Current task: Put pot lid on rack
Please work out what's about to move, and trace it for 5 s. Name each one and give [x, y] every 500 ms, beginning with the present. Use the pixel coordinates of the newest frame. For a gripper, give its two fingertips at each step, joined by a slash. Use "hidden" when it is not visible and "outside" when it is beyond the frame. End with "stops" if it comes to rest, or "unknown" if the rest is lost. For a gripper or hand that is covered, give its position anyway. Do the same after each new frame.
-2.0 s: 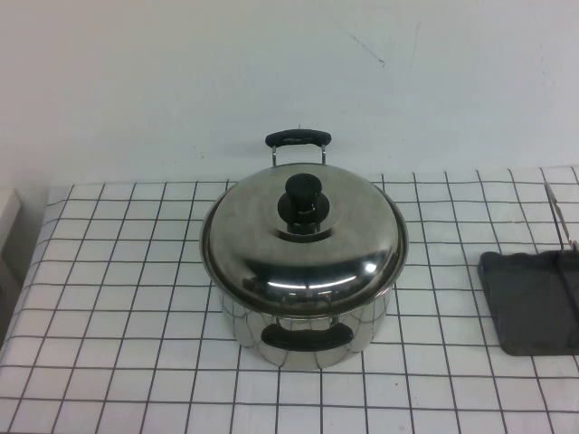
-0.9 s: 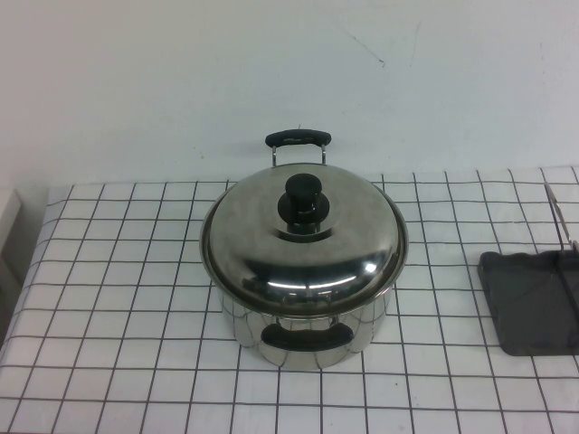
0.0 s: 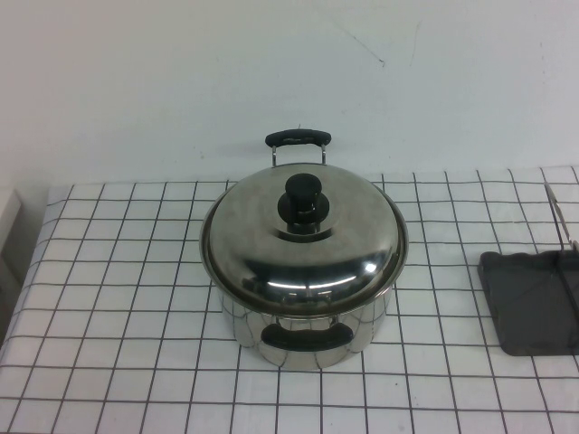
steel pot lid with black knob: [304, 236] [304, 236] [304, 236] [304, 236] [304, 236] [304, 236] [304, 236] [304, 236] [303, 235] [299, 178] [353, 164]
robot's left gripper: outside outside [129, 225]/[129, 225] [115, 164]/[115, 164] [113, 135]/[113, 135] [250, 191]/[250, 191] [296, 192]/[342, 216] [288, 167]/[342, 191] [305, 180]/[332, 191] [296, 108]/[327, 124] [343, 78]/[376, 98]

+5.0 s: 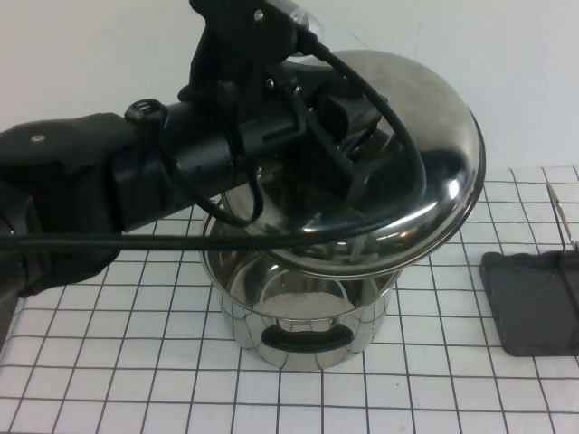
steel pot lid with black knob: [353, 164] [378, 168] [398, 170] [411, 171] [424, 172] [427, 174] [428, 177] [437, 182] [445, 186] [465, 194] [482, 189]
robot's left gripper: [343, 78]/[376, 98] [344, 85]/[378, 92] [310, 89]/[337, 72] [311, 131]/[328, 107] [376, 135]/[398, 116] [375, 121]/[399, 106] [375, 121]/[400, 107] [375, 121]/[400, 108] [393, 139]/[419, 127] [413, 135]/[440, 125] [428, 142]/[457, 131]
robot's right gripper: outside outside outside [524, 131]/[529, 142] [532, 123]/[536, 136] [541, 113]/[550, 127] [516, 138]/[524, 157] [515, 138]/[523, 157] [514, 139]/[522, 159] [505, 141]/[514, 162] [504, 146]/[509, 156]

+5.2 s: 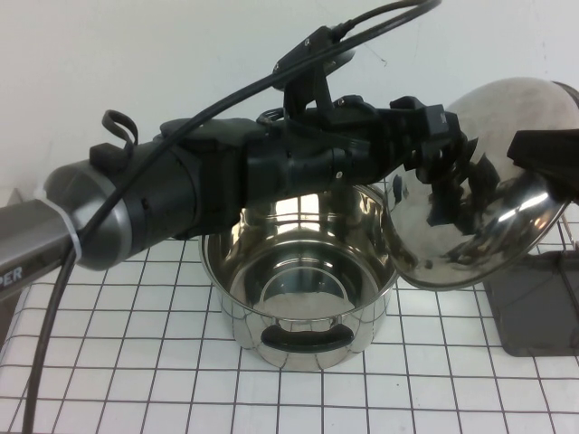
steel pot lid with black knob: [486, 184] [514, 193] [539, 151] [561, 125] [569, 160] [575, 190] [573, 201] [575, 214] [577, 226] stops
robot's left gripper: [429, 141]/[457, 130] [423, 147]/[469, 137] [396, 136]/[430, 125] [288, 154]/[288, 154] [189, 213]/[190, 213] [163, 256]/[163, 256] [163, 254]/[163, 254] [163, 253]/[163, 254] [164, 256]/[164, 256] [173, 280]/[174, 280] [40, 269]/[41, 269]
robot's right gripper: [504, 147]/[508, 157] [506, 155]/[508, 157] [508, 117]/[510, 118] [567, 125]/[570, 123] outside [566, 171]/[571, 170] [556, 183]/[560, 182] [548, 180]/[572, 176] outside outside outside

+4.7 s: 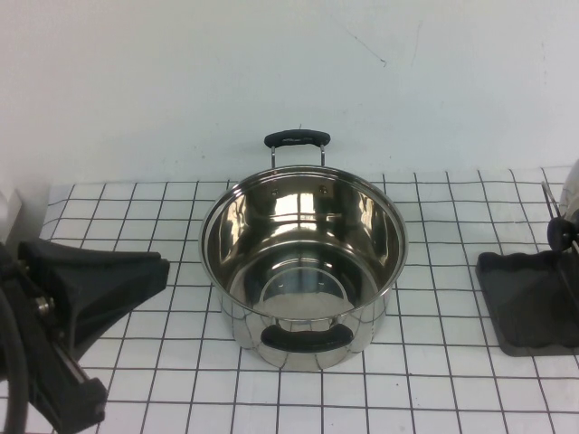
robot's left gripper: [163, 271]/[163, 271] outside outside outside outside outside outside outside outside outside outside

